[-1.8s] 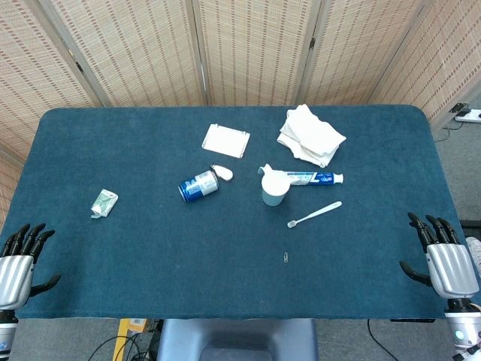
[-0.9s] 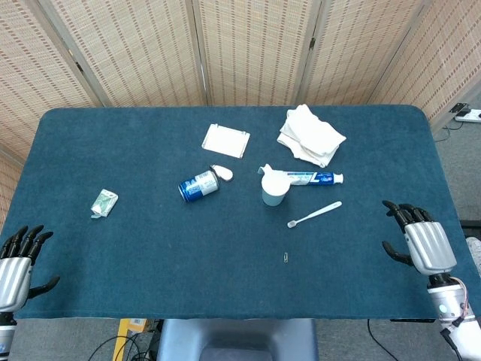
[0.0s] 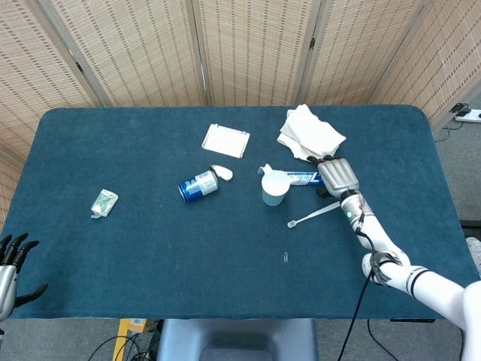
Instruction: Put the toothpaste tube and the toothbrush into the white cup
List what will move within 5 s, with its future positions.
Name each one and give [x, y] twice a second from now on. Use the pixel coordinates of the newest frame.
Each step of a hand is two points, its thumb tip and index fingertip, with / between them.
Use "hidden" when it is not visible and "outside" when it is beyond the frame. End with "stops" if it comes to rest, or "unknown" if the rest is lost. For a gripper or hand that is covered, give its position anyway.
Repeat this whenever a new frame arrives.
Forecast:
blue and white toothpaste tube: [312, 178] [312, 178] [312, 180] [311, 183] [313, 179] [312, 168] [290, 159] [265, 162] [264, 169] [268, 176] [268, 179]
left robot hand: [47, 285]/[38, 242] [43, 287]/[34, 245] [42, 288]/[33, 247] [42, 289]/[34, 249] [41, 290]/[33, 250] [41, 290]/[32, 250] [43, 290]/[35, 251] [38, 295]/[29, 255] [38, 297]/[29, 257] [41, 297]/[33, 257] [42, 296]/[35, 257]
right robot hand: [317, 190]/[307, 158] [308, 190]/[298, 162] [304, 190]/[296, 168] [303, 192]/[295, 173] [307, 186]/[301, 168] [309, 173]/[307, 158] [288, 162]/[289, 146] [265, 162]/[267, 145] [263, 169]/[267, 153] [268, 176]/[271, 161] [270, 181]/[270, 163]

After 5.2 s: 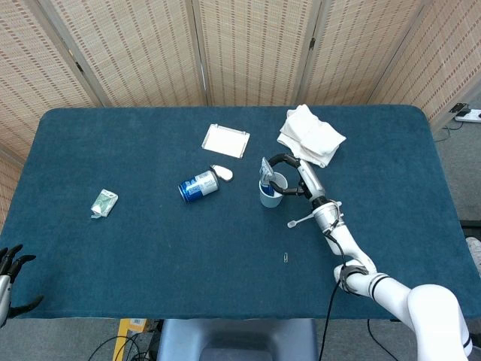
white toothbrush: [315, 214] [315, 214] [315, 214] [315, 214] [315, 214] [315, 214] [315, 214] [314, 207] [315, 190] [299, 173] [282, 167]
right robot hand: [271, 183]/[268, 163] [280, 183]/[280, 149] [314, 192]/[310, 167] [322, 214]/[314, 199] [315, 220]/[307, 207] [314, 220]/[308, 210] [311, 219]/[307, 211] [310, 211]/[308, 203] [309, 192]/[310, 184] [294, 175]/[297, 166] [279, 166]/[283, 157]

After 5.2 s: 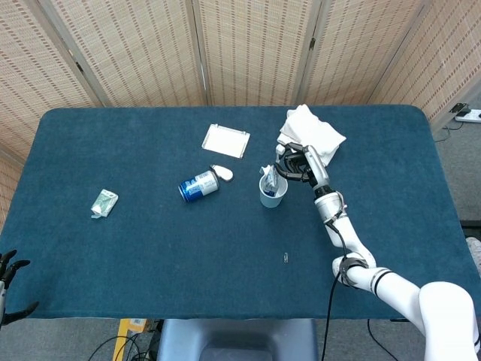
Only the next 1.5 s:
white toothbrush: [278, 168] [279, 173] [271, 177] [272, 175]
left robot hand: [38, 302]/[29, 262] [40, 302]/[33, 261] [44, 299]/[36, 259] [54, 290]/[45, 250]
right robot hand: [275, 165]/[280, 156] [280, 171]/[282, 160] [297, 175]/[292, 155] [351, 200]/[346, 179]

